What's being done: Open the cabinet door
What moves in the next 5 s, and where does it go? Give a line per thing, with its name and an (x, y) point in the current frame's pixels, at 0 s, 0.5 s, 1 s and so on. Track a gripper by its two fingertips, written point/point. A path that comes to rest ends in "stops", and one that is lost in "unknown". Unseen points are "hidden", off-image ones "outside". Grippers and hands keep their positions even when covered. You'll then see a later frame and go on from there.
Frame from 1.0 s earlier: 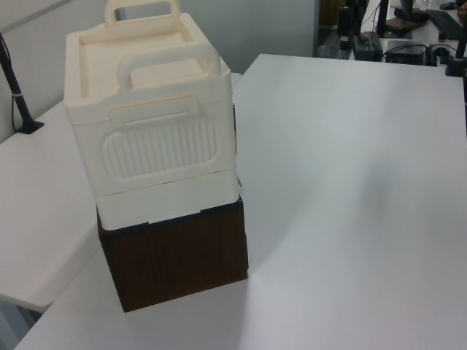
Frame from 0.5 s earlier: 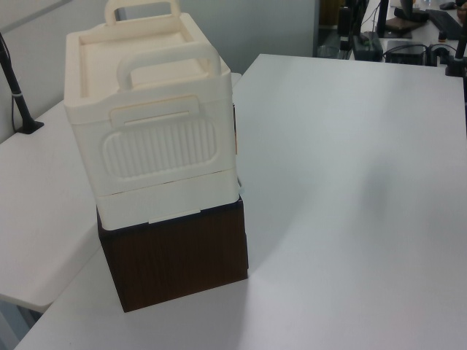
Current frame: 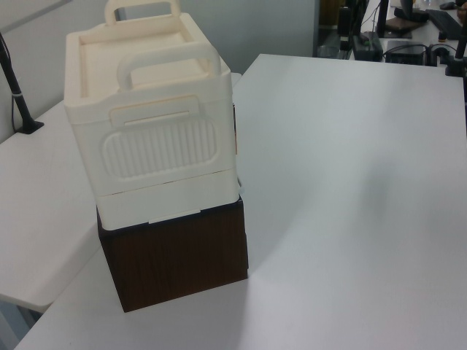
cream plastic cabinet door: (221, 103) (221, 103) (221, 103) (221, 103) (221, 103) (221, 103) (221, 103) (221, 103) (221, 103) (222, 103) (239, 96)
gripper: (357, 35)/(347, 49) (352, 43)/(343, 58) (333, 41)/(328, 58) (292, 47)/(290, 65) (273, 71)/(277, 92) (260, 108)/(267, 132) (237, 122)/(242, 141) (234, 125)/(236, 133) (233, 123)/(235, 129) (234, 123)/(235, 127) (273, 111)/(276, 119)

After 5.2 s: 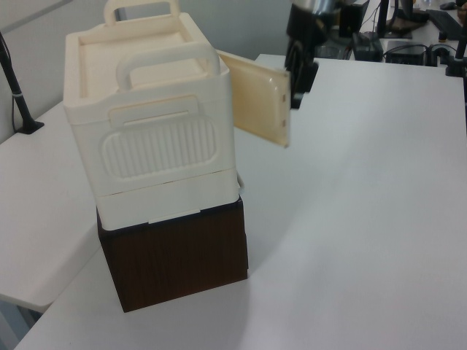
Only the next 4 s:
cream plastic cabinet door: (246, 93) (258, 83) (260, 77) (257, 69) (249, 63) (252, 64) stops
gripper: (289, 95)/(293, 107) (321, 19)/(330, 35) (318, 38)/(331, 54) (309, 54)/(316, 70) (314, 47)/(316, 62) (314, 62)/(315, 77) (314, 65)/(313, 81) (323, 60)/(317, 76) (340, 50)/(331, 65)

